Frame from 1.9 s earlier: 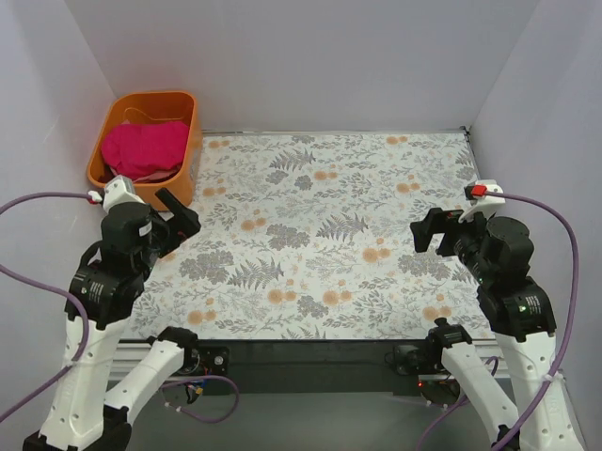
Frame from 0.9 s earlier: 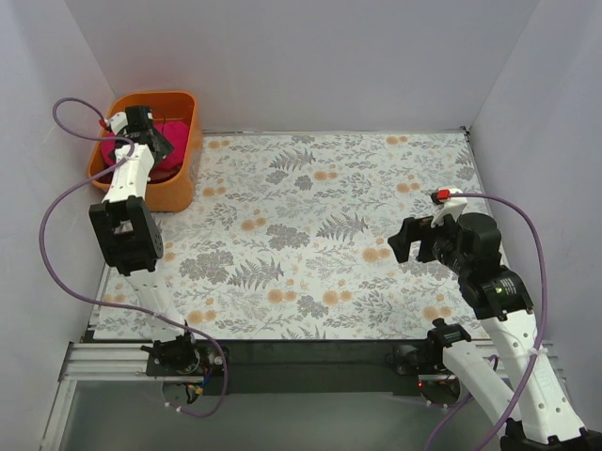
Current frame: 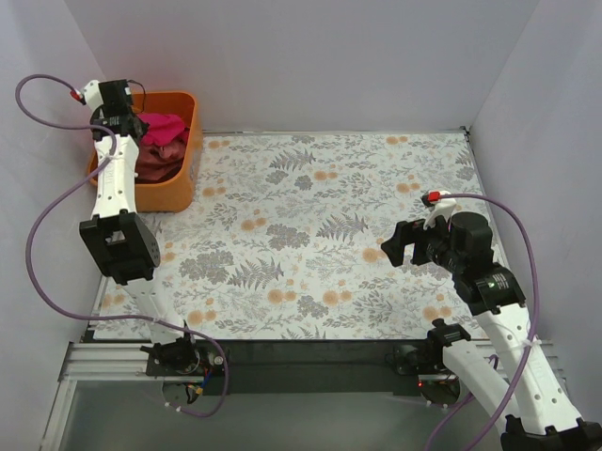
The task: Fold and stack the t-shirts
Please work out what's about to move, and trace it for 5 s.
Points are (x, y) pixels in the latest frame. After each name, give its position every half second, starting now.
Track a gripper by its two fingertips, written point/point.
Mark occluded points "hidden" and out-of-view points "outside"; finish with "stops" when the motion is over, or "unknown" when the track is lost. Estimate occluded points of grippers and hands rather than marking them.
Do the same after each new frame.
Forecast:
magenta t-shirt: (147, 134) (150, 146) (151, 144) (152, 138) (179, 118) (312, 163) (356, 245) (357, 267) (356, 248) (356, 225) (360, 223)
robot's left gripper: (132, 137)/(136, 133) (149, 162)/(160, 151) (150, 153)/(155, 147) (142, 124)/(144, 123) (185, 93)/(187, 92) (320, 88)/(322, 88) (268, 168)/(292, 169) (251, 248)/(276, 241) (248, 269)/(271, 259) (255, 278)/(279, 269) (280, 275)/(303, 266)
robot's right gripper: (382, 244)/(410, 236) (380, 249)/(408, 240) (379, 249)/(406, 240) (378, 249)/(405, 240) (378, 249)/(405, 240) (391, 238)/(421, 231) (388, 240)/(418, 233) (378, 266)/(393, 266) (373, 239)/(388, 242) (382, 206)/(403, 209) (411, 243)/(428, 253)

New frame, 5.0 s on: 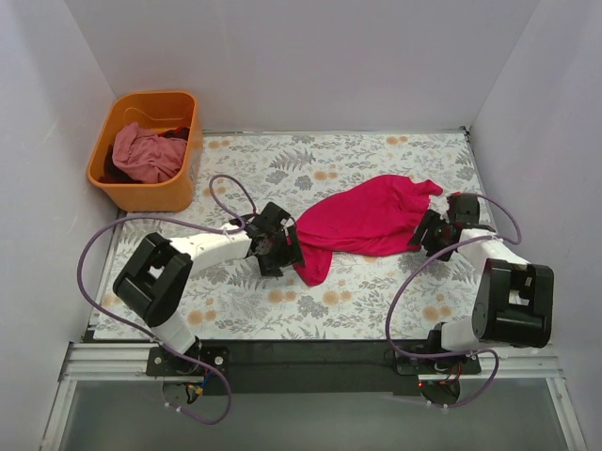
magenta t-shirt: (360, 223) (360, 223) (357, 217) (343, 189) (351, 214) (352, 215) (352, 215) (351, 215) (342, 216) (334, 215) (334, 214)
robot's left gripper: (282, 274)/(304, 266) (297, 270)/(313, 263) (280, 245)/(282, 244) (222, 155)/(225, 154) (221, 235)/(243, 223) (241, 261)/(261, 250) (249, 236)/(259, 230) (256, 237)/(259, 235) (237, 212)/(239, 211) (223, 227)/(225, 226) (231, 229)/(233, 227)
robot's right gripper: (409, 243)/(426, 253) (401, 239)/(412, 245) (410, 235)/(410, 235) (445, 154)/(445, 154) (434, 213)/(441, 217) (385, 234)/(391, 235) (379, 238)/(386, 238) (382, 235)/(389, 236) (406, 244)/(412, 246) (408, 233)/(414, 236) (427, 231)/(434, 234)

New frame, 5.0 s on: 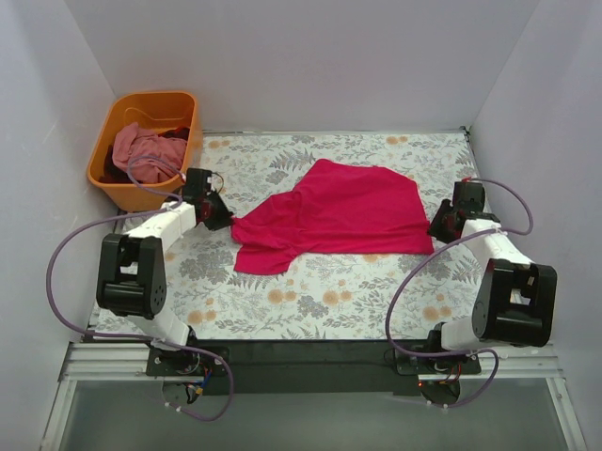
magenta t-shirt: (334, 214) (334, 213) (334, 213) (334, 214) (334, 215) (333, 216) (333, 217) (332, 211) (316, 156) (289, 182) (312, 274)
robot's left gripper: (232, 223)/(234, 221) (237, 201)/(243, 197) (220, 226)/(238, 217) (224, 262)/(241, 256) (233, 259)/(235, 258) (229, 265)/(231, 264) (228, 265)/(230, 264) (226, 239)/(229, 237) (173, 105)/(176, 103) (51, 96)/(54, 93) (216, 161)/(219, 160)
robot's right gripper: (430, 234)/(437, 237) (421, 246)/(429, 251) (412, 251)/(420, 256) (416, 251)/(426, 255) (418, 252)/(429, 256) (417, 257)/(431, 263) (418, 260)/(427, 264) (423, 250)/(423, 250) (470, 129)/(470, 129) (518, 137)/(518, 137) (432, 191)/(432, 191)

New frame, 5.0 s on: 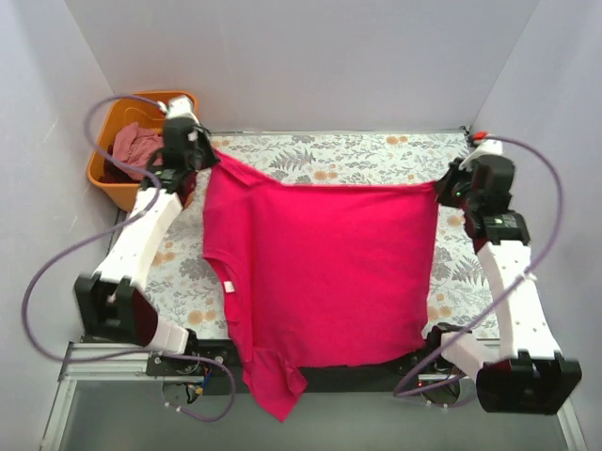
magenta t-shirt: (312, 273) (315, 282) (324, 250) stops
robot's left gripper: (211, 150)/(213, 149) (238, 180)/(240, 179) (239, 154)/(250, 151) (229, 173)/(250, 164) (216, 277)/(233, 268) (222, 284)/(227, 281) (216, 281)/(220, 278) (220, 217)/(238, 205) (222, 200)/(237, 191) (229, 188)/(246, 178) (235, 182)/(251, 171)
robot's right gripper: (436, 184)/(436, 184) (412, 205)/(412, 205) (416, 166)/(423, 167) (415, 190)/(428, 194) (405, 234)/(415, 238) (411, 247)/(421, 251) (427, 253)/(437, 259) (412, 202)/(422, 206) (409, 187)/(418, 191) (410, 187)/(417, 192) (408, 184)/(413, 187)

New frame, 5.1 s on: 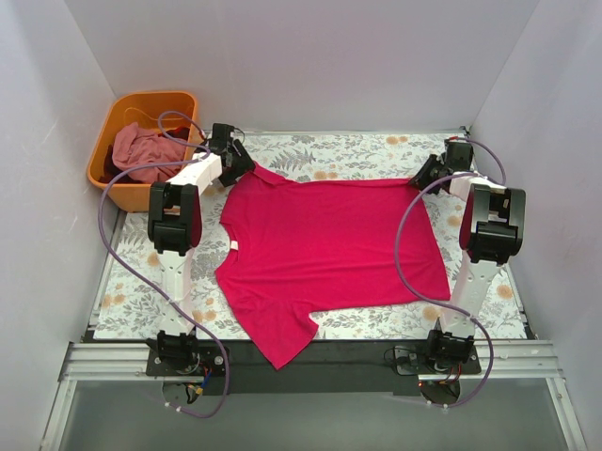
magenta t-shirt: (324, 250) (324, 250) (324, 250) (324, 250) (324, 249) (324, 247) (324, 255) (324, 261) stops
robot's left gripper: (236, 182)/(252, 170) (242, 177)/(258, 164) (240, 169)/(252, 158) (247, 165)/(248, 163) (242, 158)/(244, 157) (234, 152)/(236, 150) (230, 174)/(232, 172) (227, 204)/(229, 202) (227, 225)/(229, 223) (230, 241)/(232, 239) (235, 248)/(236, 245)
robot's right gripper: (410, 183)/(412, 184) (412, 182)/(412, 182) (411, 181)/(411, 181) (411, 181)/(411, 181) (412, 175)/(412, 175) (418, 170)/(418, 170) (418, 192)/(418, 192) (425, 209)/(425, 209) (424, 217)/(424, 217) (427, 217)/(427, 217) (429, 220)/(429, 220)

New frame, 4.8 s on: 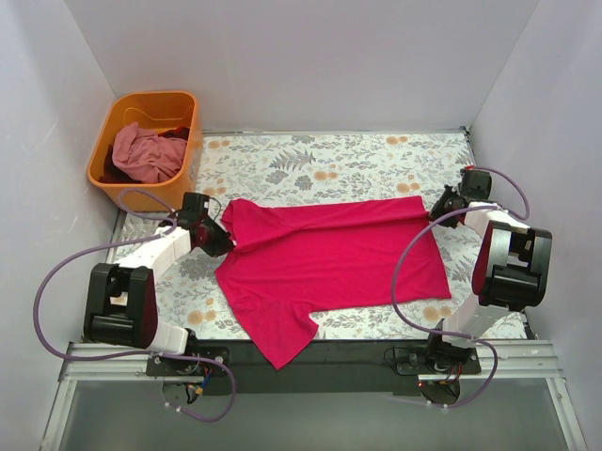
magenta t-shirt: (324, 263) (324, 263) (324, 264) (324, 265) (324, 265) (324, 265) (324, 265) (324, 265) (327, 260) (331, 255) (334, 251)
robot's left gripper: (233, 248)/(235, 246) (239, 241)/(240, 238) (251, 237)/(253, 235) (257, 245)/(258, 243) (249, 267)/(254, 259) (221, 243)/(238, 221) (223, 225)/(239, 211) (224, 215)/(235, 206) (225, 209)/(227, 207) (230, 202)/(233, 200) (219, 190)/(237, 178)
robot's right gripper: (428, 217)/(428, 217) (429, 220)/(429, 220) (428, 221)/(428, 221) (428, 221)/(428, 221) (428, 220)/(432, 222) (427, 198)/(433, 201) (413, 201)/(417, 203) (411, 197)/(414, 199) (415, 201)/(416, 202) (427, 192)/(428, 193) (436, 182)/(439, 184)

